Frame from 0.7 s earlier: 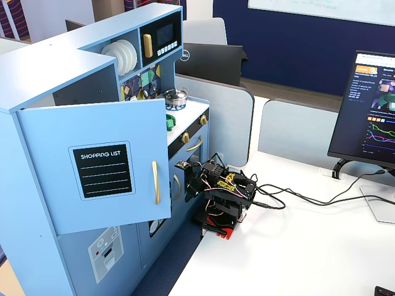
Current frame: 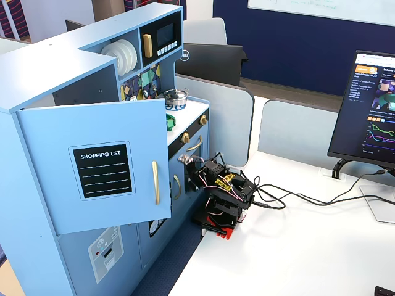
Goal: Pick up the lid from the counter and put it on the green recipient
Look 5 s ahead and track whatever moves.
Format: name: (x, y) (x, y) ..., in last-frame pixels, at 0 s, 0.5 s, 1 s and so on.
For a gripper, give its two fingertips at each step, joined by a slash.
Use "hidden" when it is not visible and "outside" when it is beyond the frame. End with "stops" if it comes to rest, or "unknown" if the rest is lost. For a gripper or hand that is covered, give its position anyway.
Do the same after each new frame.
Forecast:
green lid: (162, 121) (162, 121) (162, 121) (162, 121) (161, 121) (158, 120) (153, 115) (147, 108) (141, 100) hidden hidden
black robot gripper: (189, 192)/(191, 191) (177, 161)/(178, 160) (164, 131)/(166, 129) (157, 128)/(160, 124) (152, 128)/(157, 123) (150, 127)/(154, 122) (148, 121)/(151, 118) (146, 112)/(148, 109) (143, 104)/(146, 101) (142, 105)/(144, 102) (140, 114)/(143, 110)

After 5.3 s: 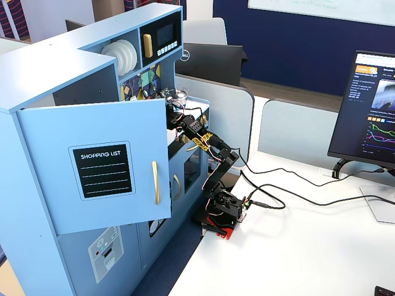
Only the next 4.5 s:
black robot gripper: (139, 118)/(142, 115) (139, 119)/(141, 116) (138, 121)/(141, 118) (138, 124)/(143, 118) (141, 123)/(147, 117) (153, 129)/(157, 125) (170, 163)/(173, 160) (187, 197)/(189, 195) (186, 201)/(188, 200) (186, 202)/(188, 200)

